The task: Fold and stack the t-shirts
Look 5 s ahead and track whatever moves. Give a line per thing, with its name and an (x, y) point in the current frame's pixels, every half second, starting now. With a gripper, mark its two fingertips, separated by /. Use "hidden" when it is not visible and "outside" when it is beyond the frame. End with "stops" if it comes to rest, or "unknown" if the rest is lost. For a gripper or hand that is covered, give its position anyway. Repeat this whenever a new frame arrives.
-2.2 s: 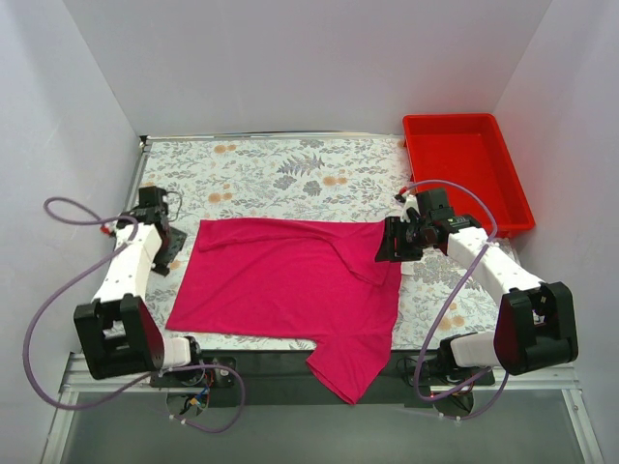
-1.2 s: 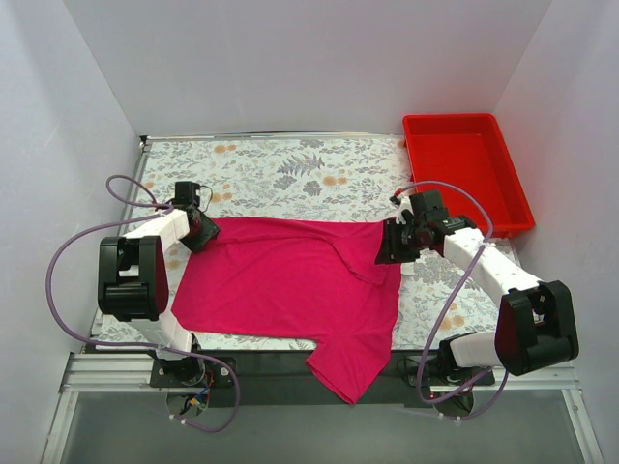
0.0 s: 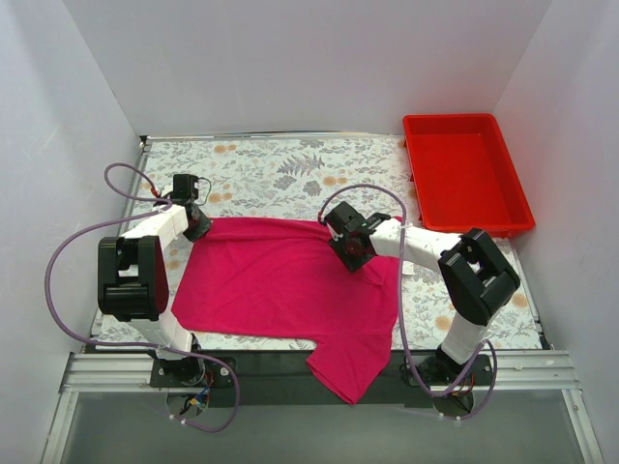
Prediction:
robot's left gripper: (201, 235)/(203, 233) (199, 235)/(202, 233) (204, 234)/(207, 232) (206, 231)/(209, 229) (206, 233)/(209, 231) (206, 232)/(208, 230) (206, 233)/(209, 231) (201, 229)/(204, 227) (198, 232)/(201, 230) (193, 241)/(201, 236) (201, 225)/(217, 213)
robot's right gripper: (352, 268)/(359, 262) (358, 257)/(359, 257) (372, 238)/(376, 237) (344, 235)/(350, 229) (345, 247)/(351, 240) (351, 246)/(357, 240) (354, 243)/(354, 243) (349, 247)/(350, 247) (347, 262)/(347, 262) (344, 271)/(352, 264) (388, 238)/(399, 237)

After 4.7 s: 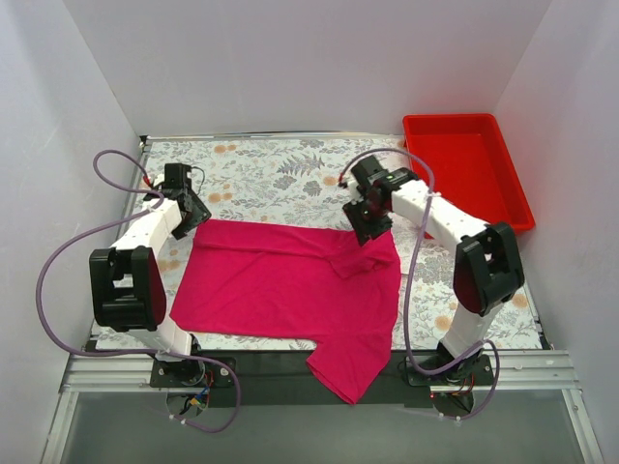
magenta t-shirt: (298, 293) (291, 291) (285, 289) stops
robot's left gripper: (186, 233)/(203, 221) (211, 232)/(226, 221) (191, 241)/(201, 229) (186, 242)/(196, 229) (186, 242)/(197, 229) (186, 243)/(195, 230) (188, 242)/(199, 226) (194, 235)/(209, 217) (215, 248)/(235, 235) (222, 248)/(243, 235) (225, 249)/(246, 237)
robot's right gripper: (360, 245)/(371, 239) (392, 247)/(402, 246) (389, 237)/(398, 237) (371, 230)/(380, 230) (362, 230)/(369, 230) (388, 226)/(388, 226) (384, 223)/(392, 224) (371, 237)/(380, 240) (365, 246)/(373, 248) (363, 247)/(369, 248) (366, 247)/(367, 247)

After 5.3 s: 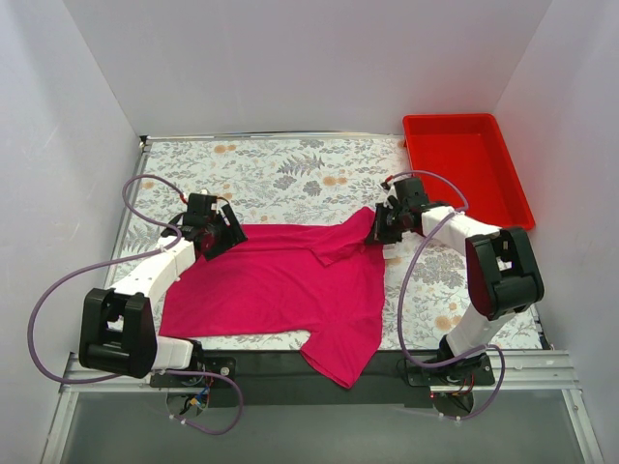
robot's left gripper: (225, 250)/(246, 238) (229, 252)/(251, 241) (236, 256)/(257, 246) (238, 257)/(260, 247) (265, 252)/(287, 244) (310, 257)/(326, 250) (322, 260)/(333, 255) (325, 257)/(328, 256) (322, 256)/(326, 255) (318, 271)/(322, 271) (316, 278)/(319, 277)
robot's right gripper: (366, 242)/(366, 242) (368, 241)/(369, 241) (364, 223)/(369, 223) (366, 234)/(372, 234) (368, 231)/(370, 231) (368, 230)/(368, 230) (366, 231)/(366, 231) (367, 235)/(368, 235) (374, 243)/(375, 243) (376, 266)/(377, 266) (378, 279)/(379, 279)

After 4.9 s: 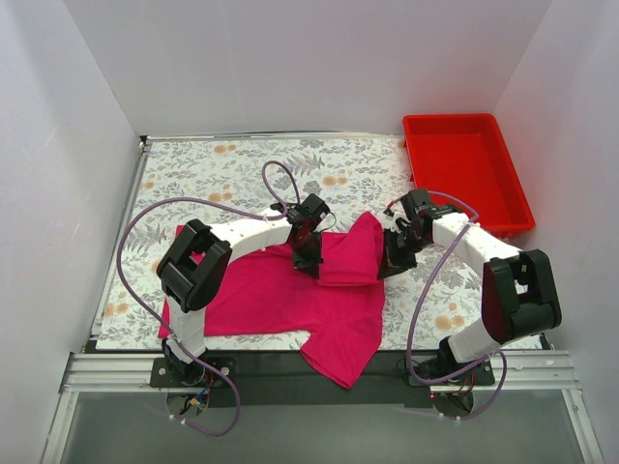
magenta t-shirt: (283, 288) (283, 289) (284, 289) (285, 289) (285, 287) (283, 281) (283, 268) (283, 254) stops
robot's left gripper: (316, 277)/(319, 277) (301, 263)/(318, 260) (222, 238)/(235, 227) (201, 239)/(213, 228) (200, 237)/(211, 226) (195, 237)/(205, 225) (199, 223)/(208, 211) (195, 211)/(210, 190) (231, 214)/(255, 199) (249, 251)/(271, 242) (247, 261)/(268, 253)
robot's right gripper: (378, 277)/(379, 277) (373, 249)/(382, 251) (376, 224)/(386, 228) (372, 212)/(381, 217) (369, 218)/(376, 223) (376, 211)/(376, 211) (380, 194)/(380, 195) (380, 179)/(389, 184) (381, 220)/(389, 223) (375, 264)/(382, 267) (373, 256)/(374, 256)

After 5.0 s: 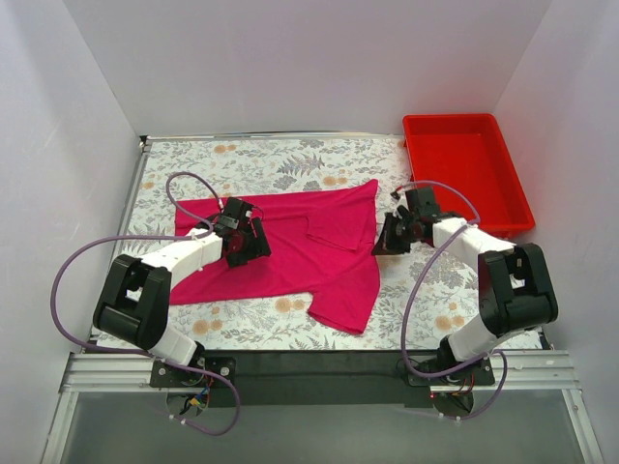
robot's left gripper: (247, 262)/(268, 254) (247, 263)/(268, 255) (248, 263)/(269, 255) (249, 264)/(270, 256) (246, 265)/(268, 257) (242, 271)/(263, 264) (240, 270)/(259, 265) (235, 270)/(249, 264) (234, 272)/(253, 264) stops
robot's right gripper: (372, 252)/(372, 253) (329, 248)/(335, 246) (340, 246)/(351, 243) (354, 279)/(365, 275) (372, 286)/(373, 286) (392, 315)/(399, 316) (380, 250)/(388, 253) (372, 247)/(378, 250) (367, 226)/(368, 226) (334, 237)/(341, 234) (336, 225)/(349, 221)

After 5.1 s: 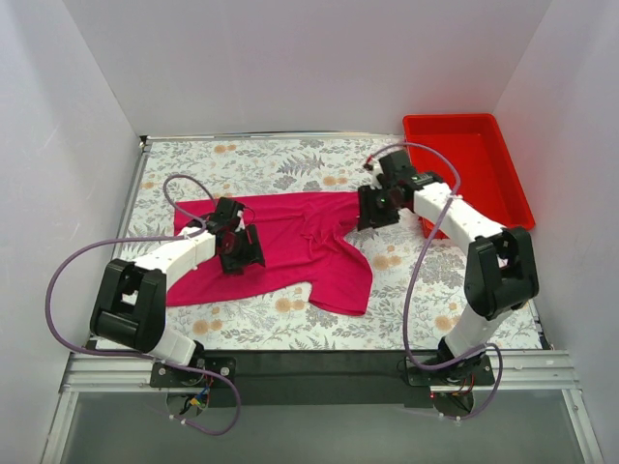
robot's left gripper: (245, 272)/(265, 264) (341, 258)/(362, 264) (357, 285)/(375, 295) (353, 287)/(356, 289) (351, 260)/(354, 262) (340, 277)/(343, 279) (337, 276)/(341, 278) (336, 272)/(340, 273) (335, 285)/(338, 287) (326, 304)/(330, 305) (312, 276)/(338, 287)
robot's right gripper: (358, 229)/(371, 227) (378, 225)/(394, 229) (387, 220)/(404, 227) (381, 222)/(396, 229) (367, 212)/(380, 220) (362, 223)/(376, 232) (365, 242)/(379, 250) (365, 252)/(366, 253) (370, 233)/(376, 234) (368, 266)/(377, 268) (376, 243)/(384, 246)

